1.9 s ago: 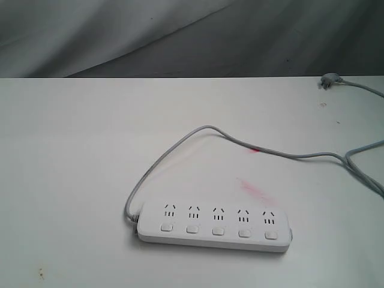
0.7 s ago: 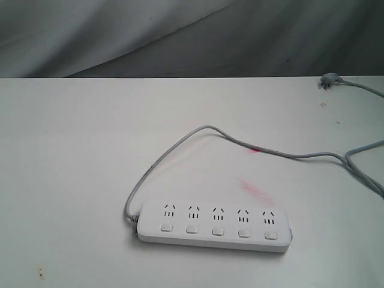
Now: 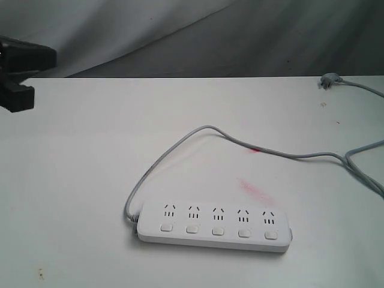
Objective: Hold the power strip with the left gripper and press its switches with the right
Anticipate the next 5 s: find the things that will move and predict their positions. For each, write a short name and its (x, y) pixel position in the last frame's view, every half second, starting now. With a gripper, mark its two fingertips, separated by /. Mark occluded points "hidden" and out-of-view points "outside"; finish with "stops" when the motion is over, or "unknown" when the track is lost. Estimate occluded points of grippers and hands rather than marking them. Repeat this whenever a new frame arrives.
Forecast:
left gripper: (56, 55)/(56, 62) (73, 91)/(74, 97) (88, 120)/(89, 142) (107, 141)/(104, 189) (136, 162)/(126, 216) (164, 183)/(148, 242) (164, 192)/(148, 248) (162, 198)/(151, 242) stops

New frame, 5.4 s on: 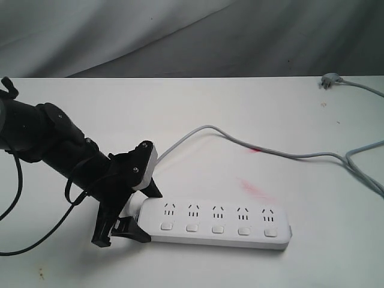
right gripper: outside (265, 84)/(269, 92) (202, 142)/(206, 149) (176, 176)/(180, 182) (163, 200)/(167, 206) (162, 207)/(167, 213) (160, 206)/(165, 212) (161, 211)/(165, 216) (162, 217)/(166, 222) stops

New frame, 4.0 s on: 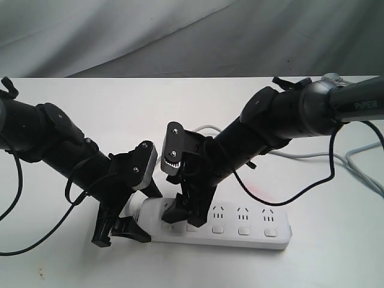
right gripper: (162, 217)/(166, 222) (161, 217)/(165, 221) (160, 216)/(164, 221) (158, 215)/(163, 220) (158, 219)/(162, 224) (162, 217)/(166, 222) (180, 202)/(185, 207) (184, 219)/(189, 223) (180, 223)/(185, 229) (181, 221)/(185, 227) (187, 218)/(191, 224)

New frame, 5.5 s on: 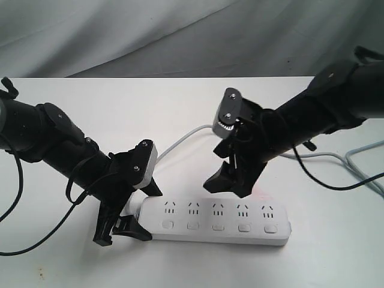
right gripper: (203, 185)/(208, 191) (207, 204)/(212, 210) (210, 215)/(214, 221) (210, 216)/(214, 222) (209, 218)/(214, 224) (211, 219)/(216, 225) (213, 220)/(217, 226) (209, 219)/(213, 226) (224, 212)/(228, 219) (237, 213)/(242, 220) (239, 219)/(243, 226)

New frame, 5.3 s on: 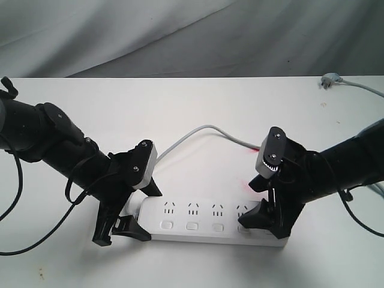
right gripper: (238, 220)/(243, 226) (232, 225)/(236, 232) (233, 216)/(238, 223) (233, 215)/(238, 222) (236, 216)/(241, 223) (239, 218)/(244, 224) (243, 212)/(248, 218) (249, 200)/(253, 205) (253, 197)/(257, 202) (254, 218)/(258, 222) (257, 221)/(261, 225)

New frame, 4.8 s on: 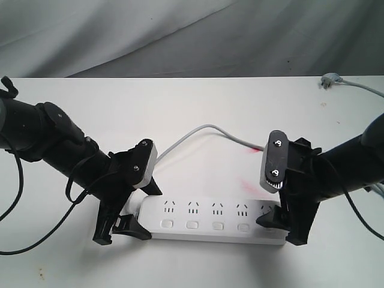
right gripper: (256, 221)/(260, 225) (257, 221)/(262, 226) (256, 221)/(260, 226) (256, 220)/(260, 226) (265, 218)/(269, 223) (263, 218)/(268, 223) (259, 226)/(264, 232) (256, 224)/(262, 230) (259, 221)/(263, 227) (271, 145)/(275, 152) (307, 61)/(309, 70)

